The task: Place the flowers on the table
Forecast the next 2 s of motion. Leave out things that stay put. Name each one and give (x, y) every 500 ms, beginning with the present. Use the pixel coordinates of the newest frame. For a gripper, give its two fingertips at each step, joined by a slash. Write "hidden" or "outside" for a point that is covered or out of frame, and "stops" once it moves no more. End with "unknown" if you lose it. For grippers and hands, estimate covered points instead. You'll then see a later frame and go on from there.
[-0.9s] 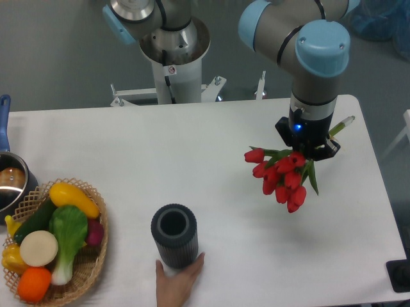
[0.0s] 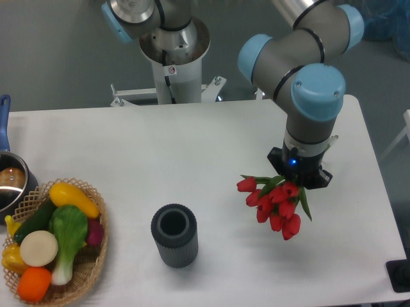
bunch of red tulips: (281, 197) (269, 205) (259, 210) (262, 222) (262, 226)
gripper: (294, 187)/(294, 187) (279, 198)/(279, 198) (274, 201)/(270, 199) (292, 209)/(259, 191) (299, 210)/(265, 192)

